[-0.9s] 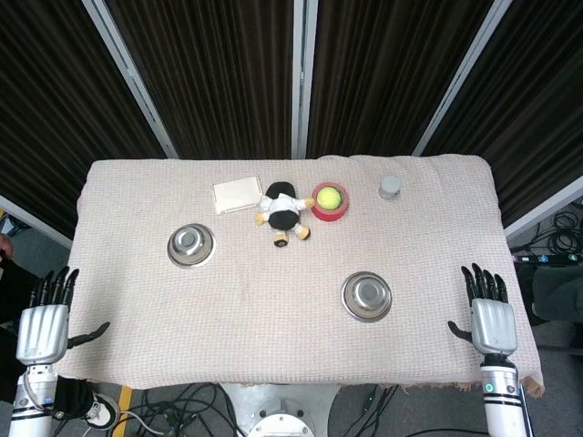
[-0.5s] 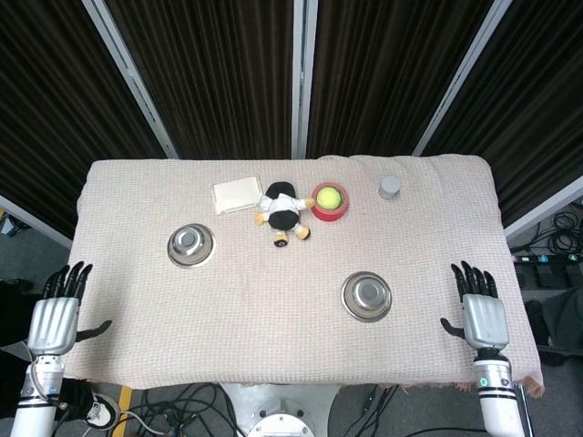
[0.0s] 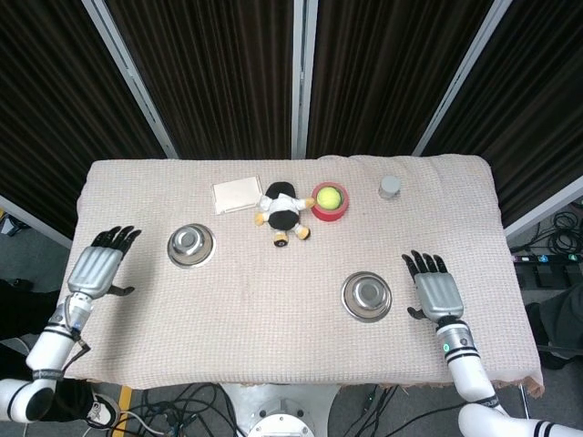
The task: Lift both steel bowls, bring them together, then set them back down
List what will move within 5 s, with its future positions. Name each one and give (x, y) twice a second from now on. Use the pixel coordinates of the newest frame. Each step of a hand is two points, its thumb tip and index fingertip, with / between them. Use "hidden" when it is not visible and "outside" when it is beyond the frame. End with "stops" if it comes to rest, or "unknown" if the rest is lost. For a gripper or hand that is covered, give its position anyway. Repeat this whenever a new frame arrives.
steel bowl: (191, 246) (191, 246) (191, 246) (191, 246) (189, 250) (190, 250) (194, 237) (217, 234) (259, 241) (264, 237) (264, 235)
steel bowl: (366, 296) (365, 294) (364, 293) (363, 292) (361, 289) (362, 282) (362, 261) (348, 242) (311, 235) (292, 237) (290, 236)
left robot hand: (134, 289)/(141, 230) (159, 270)/(175, 216) (172, 268)/(190, 217) (185, 271)/(203, 224) (189, 272)/(204, 232) (191, 269)/(202, 232) (198, 261)/(199, 216) (223, 263)/(219, 209) (264, 273)/(262, 214) (270, 269)/(269, 208) (269, 266)/(268, 206)
right robot hand: (408, 309)/(403, 255) (379, 309)/(371, 261) (370, 311)/(359, 266) (368, 311)/(357, 266) (366, 308)/(355, 265) (366, 302)/(358, 260) (359, 286)/(362, 238) (343, 271)/(352, 219) (310, 269)/(318, 214) (293, 272)/(301, 216) (288, 271)/(299, 215)

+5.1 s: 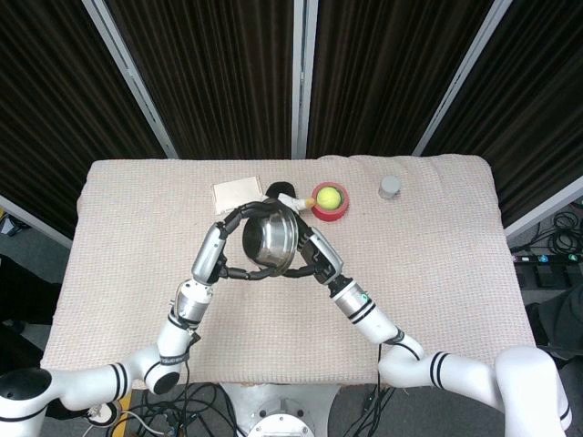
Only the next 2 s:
steel bowl: (271, 238) (222, 229) (195, 239) (202, 244) (202, 245)
steel bowl: (286, 237) (309, 239) (354, 269) (356, 286) (364, 294)
left robot hand: (274, 269)/(275, 208) (228, 256)/(222, 202) (199, 260)/(202, 218) (204, 263)/(212, 224) (204, 263)/(213, 225)
right robot hand: (283, 272)/(293, 217) (308, 271)/(315, 215) (355, 293)/(353, 247) (359, 309)/(356, 265) (370, 317)/(366, 274)

